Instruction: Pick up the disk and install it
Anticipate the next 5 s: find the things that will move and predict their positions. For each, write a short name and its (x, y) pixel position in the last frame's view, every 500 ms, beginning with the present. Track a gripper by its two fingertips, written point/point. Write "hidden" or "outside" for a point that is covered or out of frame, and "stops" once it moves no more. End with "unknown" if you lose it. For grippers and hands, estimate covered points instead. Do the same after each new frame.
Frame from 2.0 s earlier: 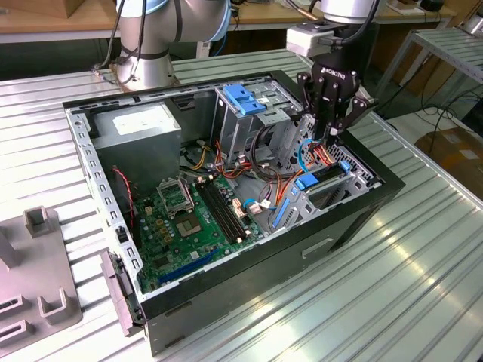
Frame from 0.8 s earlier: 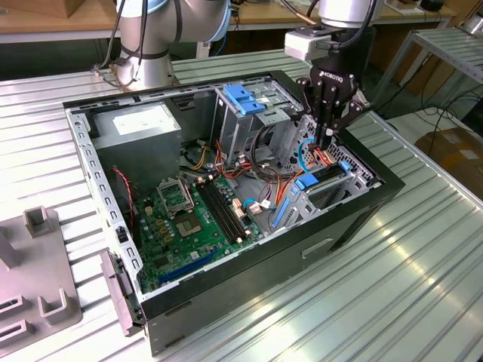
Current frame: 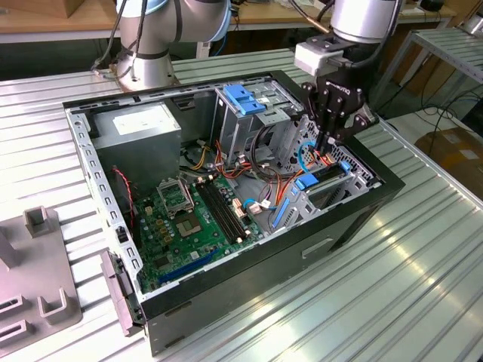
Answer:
gripper: (325, 148)/(328, 149) (319, 153)/(322, 156) (318, 154)/(321, 156) (318, 154)/(321, 156) (318, 154)/(321, 156) (318, 155)/(321, 157) (319, 156)/(321, 158) (320, 157)/(323, 159) (322, 157)/(325, 160) stops

